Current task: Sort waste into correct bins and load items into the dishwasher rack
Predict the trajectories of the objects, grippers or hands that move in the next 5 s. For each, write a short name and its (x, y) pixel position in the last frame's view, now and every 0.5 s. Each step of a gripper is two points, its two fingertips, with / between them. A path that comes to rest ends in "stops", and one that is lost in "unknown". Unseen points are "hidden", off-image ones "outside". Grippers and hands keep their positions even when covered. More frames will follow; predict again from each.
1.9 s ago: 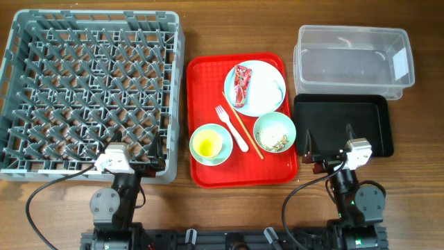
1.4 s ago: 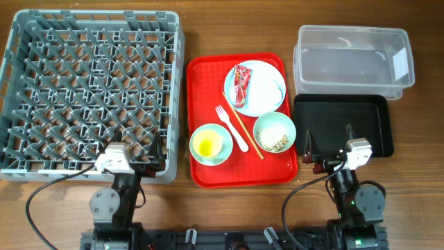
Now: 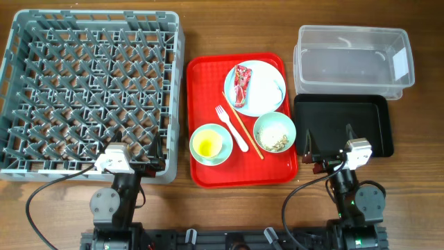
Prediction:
crumpled white napkin: (270, 92) (270, 92) (270, 92) (270, 92) (270, 92) (270, 92) hidden hidden hidden (329, 70) hidden
robot's left gripper: (121, 132)/(157, 133) (123, 133)/(158, 134) (123, 125)/(157, 122) (124, 115)/(158, 111) (125, 116)/(159, 111) stops
robot's right gripper: (309, 130)/(345, 125) (308, 129)/(340, 128) (307, 105)/(340, 105) (302, 79)/(338, 81) (292, 78)/(327, 78) (255, 64)/(288, 59) (252, 83)/(277, 83) (263, 93)/(272, 93) (270, 92)/(270, 92) (328, 38)/(341, 46) (286, 38)/(308, 47)

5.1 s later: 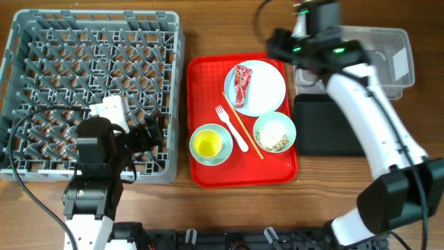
red snack wrapper: (241, 85) (241, 85) (241, 85) (241, 85) (241, 85) (240, 85) (240, 85) (239, 86) (239, 86) (238, 87) (258, 82)
robot's right gripper: (265, 44)/(290, 50) (235, 77)/(258, 83) (239, 90)/(254, 95) (247, 95)/(247, 95) (277, 54)/(281, 56) (238, 77)/(257, 82) (234, 90)/(252, 95) (236, 93)/(245, 95) (236, 95)/(246, 97) (239, 100)/(239, 100) (260, 80)/(261, 80)

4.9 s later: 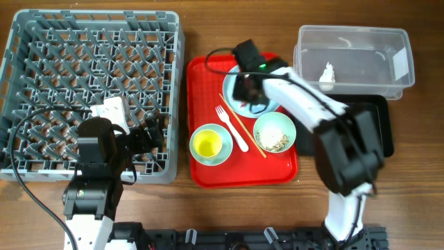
red snack wrapper: (243, 87) (321, 65) (324, 63) hidden (324, 63) stops
pale green bowl: (275, 133) (275, 133) (275, 133) (275, 133) (274, 133) (276, 132) (290, 117) (306, 114) (315, 114) (319, 110) (323, 104)
rice and food scraps: (274, 138) (274, 138) (274, 138) (274, 138) (274, 138) (275, 137) (290, 122) (309, 119) (323, 125) (327, 128) (328, 129)
robot's right gripper: (247, 95)/(248, 95) (317, 49)/(331, 61) (304, 72)/(334, 83) (264, 115)/(289, 115) (244, 130)/(257, 132) (252, 134)/(252, 134) (262, 112)/(262, 112) (302, 95)/(302, 95) (317, 101)/(317, 101) (339, 90)/(339, 90) (363, 86)/(363, 86)

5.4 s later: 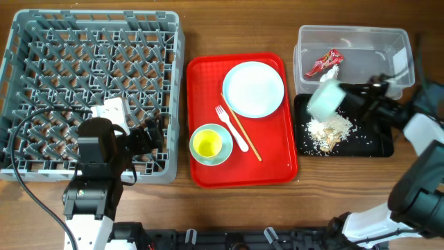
pale green bowl: (326, 100) (310, 103) (305, 92) (285, 88) (263, 89) stops
yellow cup: (207, 143) (207, 143) (207, 143) (207, 143) (207, 143) (207, 143) (207, 143) (211, 132) (220, 105) (230, 78) (219, 85)
robot's left gripper: (126, 123)/(160, 118) (126, 123)/(160, 118) (126, 123)/(160, 118) (126, 123)/(160, 118) (126, 123)/(160, 118) (126, 123)/(160, 118) (126, 123)/(160, 118) (126, 123)/(160, 118) (127, 122)/(161, 117) (174, 92)/(194, 99) (193, 86)/(199, 106)
robot's right gripper: (336, 86)/(336, 87) (306, 96)/(306, 96) (287, 98)/(287, 98) (265, 65)/(265, 65) (245, 92)/(247, 92) (237, 92)/(248, 91) (212, 135)/(226, 131) (221, 141)/(221, 141) (243, 102)/(243, 102) (243, 83)/(243, 83) (228, 89)/(228, 89)

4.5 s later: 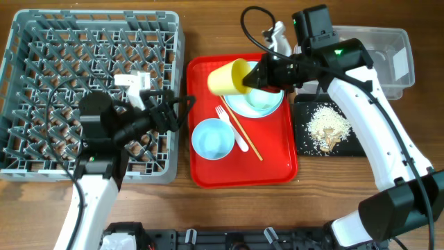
yellow cup: (230, 78) (219, 85) (209, 92) (201, 98) (200, 98) (201, 99) (192, 99) (157, 98) (123, 107) (115, 119) (116, 117)
robot's left gripper: (174, 92)/(194, 99) (193, 86)/(199, 106) (198, 88)/(201, 112) (202, 91)/(204, 113) (202, 93)/(204, 111) (202, 94)/(203, 107) (195, 101)/(198, 108) (158, 111)/(169, 106) (102, 121)/(121, 111) (103, 123)/(121, 114) (104, 119)/(122, 110)
robot's right gripper: (243, 83)/(243, 83) (228, 89)/(228, 89) (220, 95)/(220, 95) (214, 101)/(214, 101) (212, 103)/(212, 103) (211, 103)/(212, 103) (237, 94)/(242, 96) (285, 100)/(291, 102) (295, 100)/(302, 102) stops

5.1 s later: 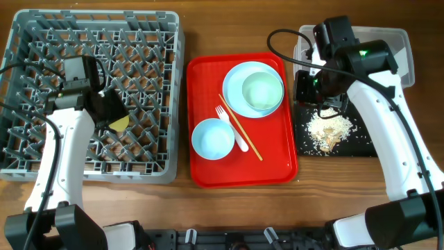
light blue bowl: (213, 139) (213, 139) (213, 139) (213, 139) (213, 139) (207, 126) (179, 79) (152, 73) (142, 80) (132, 87) (132, 87)
robot's left gripper: (104, 118)/(122, 110) (98, 122)/(130, 106) (139, 90)/(172, 82) (210, 112)/(242, 120) (226, 145)/(233, 148) (228, 142)/(228, 142) (184, 76)/(184, 76) (155, 68)/(155, 68) (131, 73)/(132, 70) (103, 87)/(104, 69) (117, 73)/(134, 62)
robot's right gripper: (296, 100)/(303, 102) (296, 103)/(304, 104) (306, 96)/(331, 106) (322, 91)/(357, 111) (322, 91)/(357, 111) (322, 93)/(357, 113) (322, 93)/(357, 113) (322, 93)/(357, 113) (322, 93)/(358, 112) (322, 94)/(358, 113) (322, 101)/(359, 120)

